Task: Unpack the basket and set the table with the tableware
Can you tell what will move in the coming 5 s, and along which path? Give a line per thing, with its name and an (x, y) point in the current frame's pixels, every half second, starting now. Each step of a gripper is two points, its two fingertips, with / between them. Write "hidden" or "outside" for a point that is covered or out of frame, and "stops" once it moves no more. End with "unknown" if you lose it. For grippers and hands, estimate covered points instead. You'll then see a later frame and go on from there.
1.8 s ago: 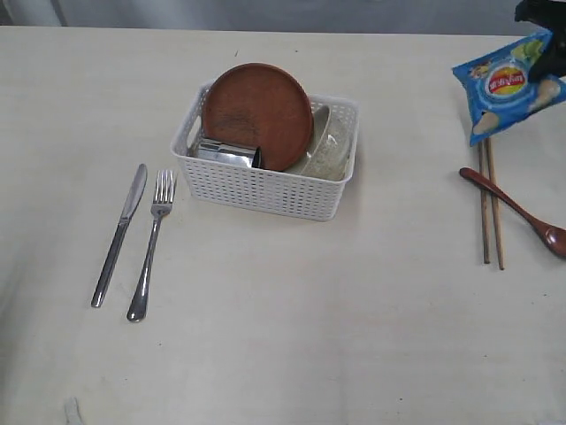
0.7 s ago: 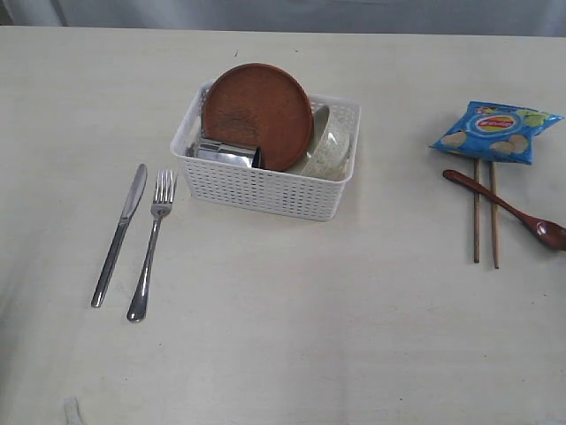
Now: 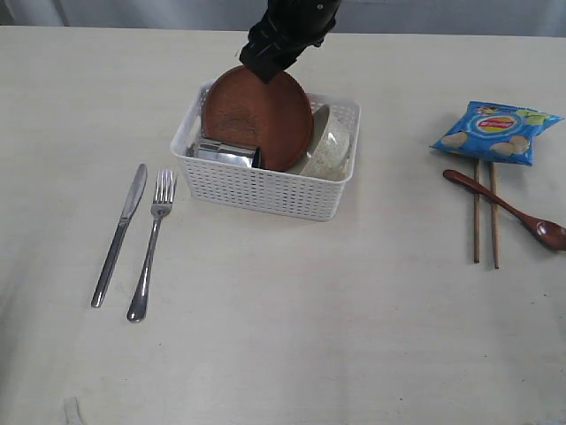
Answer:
brown round plate: (257, 117) (256, 118) (279, 74) (323, 34) (404, 57) (409, 93) (409, 101) stops
white plastic basket: (266, 151) (266, 151) (263, 149) (260, 147) (260, 147) (260, 147) (260, 147) (260, 147) (262, 146) (265, 143) (270, 135)
white ceramic bowl: (318, 148) (318, 148) (313, 150) (306, 152) (302, 152) (299, 153) (299, 153) (299, 153) (301, 150) (305, 145) (309, 135)
stainless steel cup: (227, 160) (227, 162) (226, 155) (229, 145) (241, 130) (241, 130) (241, 130) (241, 130) (241, 130) (241, 129) (243, 122)
robot's right gripper: (259, 78)/(287, 54) (264, 90)/(281, 73) (278, 69)/(281, 65) outside (442, 54)/(447, 54) (447, 80)/(464, 82) (462, 11)/(498, 18) (264, 15)/(295, 1) (208, 152)/(231, 125) (241, 187)/(258, 164) (275, 162)/(275, 161)

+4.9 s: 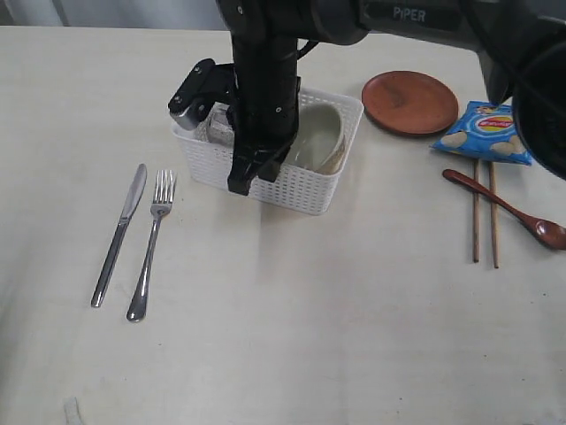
white plastic basket: (268, 142) (277, 110) (283, 90) stops
white ceramic bowl: (308, 142) (312, 109) (315, 89) (315, 89) (315, 89) (313, 89) (311, 89) (310, 72) (330, 36) (346, 89) (282, 249)
stainless steel cup: (241, 128) (251, 95) (258, 75) (260, 75) (262, 74) (261, 74) (261, 73) (259, 74) (264, 76) stops
robot's right gripper: (270, 175)/(270, 174) (279, 121)/(280, 120) (271, 124)/(287, 96) (317, 36)/(347, 21) (328, 72)/(359, 65) (329, 66)/(361, 63) (321, 85)/(349, 83) (340, 59)/(344, 58) outside (390, 61)/(394, 60) (318, 220)/(321, 219)

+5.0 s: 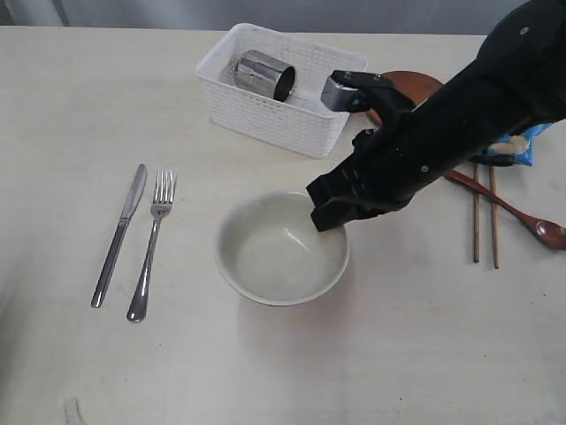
white ceramic bowl: (282, 249) (255, 281) (249, 266) stops
stainless steel cup: (264, 76) (264, 76) (264, 76) (264, 76) (264, 76) (264, 76) (264, 77) (263, 76) (265, 69) (288, 44) (247, 27)
robot's right gripper: (318, 220)/(321, 219) (291, 260)/(293, 259) (283, 244)/(287, 242) (248, 152)/(283, 145) (242, 33)/(268, 56) (267, 50)/(294, 69) (266, 67)/(291, 84) (265, 61)/(289, 78) (266, 58)/(273, 63) (273, 19)/(275, 20) (232, 4)/(235, 4)

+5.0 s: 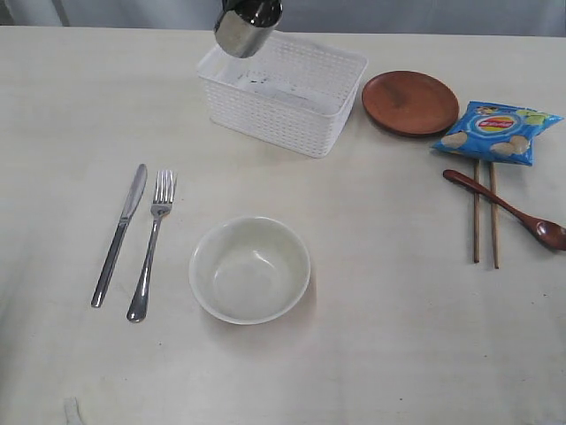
stainless steel cup: (247, 27) (273, 36) (185, 58) (153, 85) (165, 115) (165, 124) (156, 125) (150, 125) stops
robot's right gripper: (232, 4)/(235, 4) (248, 8)/(251, 7) (154, 39)/(157, 37) (129, 111)/(132, 109) (142, 120)/(144, 118) (138, 128)/(141, 126) (125, 133)/(151, 114) (128, 51)/(157, 29) (273, 26)/(302, 6) (383, 82)/(409, 67) (502, 100)/(535, 103)

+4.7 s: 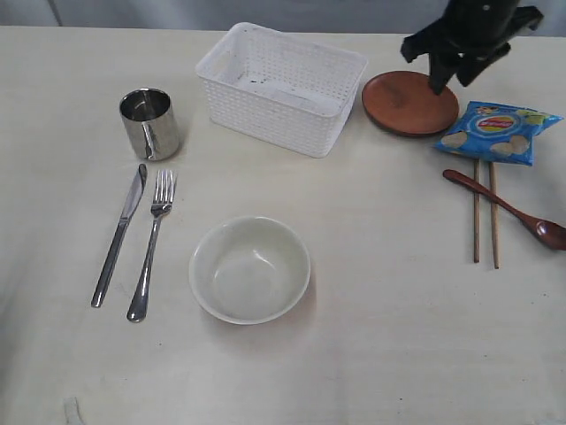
blue chip bag: (495, 132) (495, 132) (501, 105) (471, 65) (428, 75) (424, 102) stops
dark wooden spoon: (513, 211) (513, 211) (513, 211) (513, 211) (513, 211) (513, 211) (513, 211) (513, 211) (513, 211) (511, 204) (465, 184)
robot's right gripper: (431, 90)/(460, 82) (525, 120)/(556, 131) (509, 129)/(526, 142) (471, 57)/(471, 57) (446, 82)/(447, 82) (459, 71)/(490, 81) (505, 136)/(541, 138) (486, 175)/(516, 163) (475, 191)/(499, 175) (480, 198)/(487, 193) (467, 142)/(475, 136)

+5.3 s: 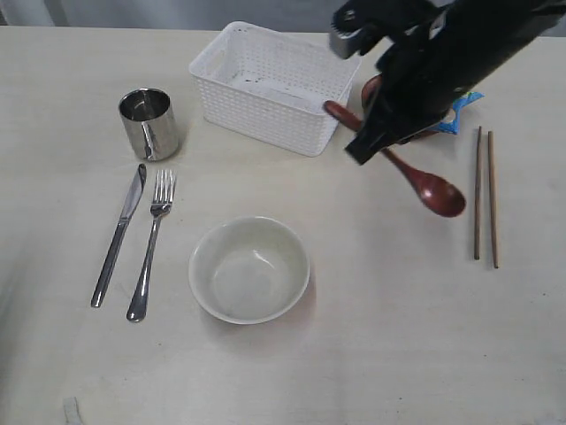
dark wooden spoon: (398, 162) (321, 193) (243, 224) (216, 251) (219, 257) stops
wooden chopstick: (493, 200) (493, 200) (493, 200) (493, 200) (493, 200) (493, 200) (496, 201) (506, 207) (516, 213) (440, 185) (365, 157)
robot's right gripper: (358, 145)/(366, 137) (212, 187)/(219, 178) (182, 218)/(189, 209) (187, 243)/(205, 216) (400, 50)/(402, 49) (502, 170)/(502, 170) (487, 191)/(511, 194) (483, 201)/(505, 203) (513, 209)/(518, 209) (562, 119)/outside (361, 160)/(366, 158)

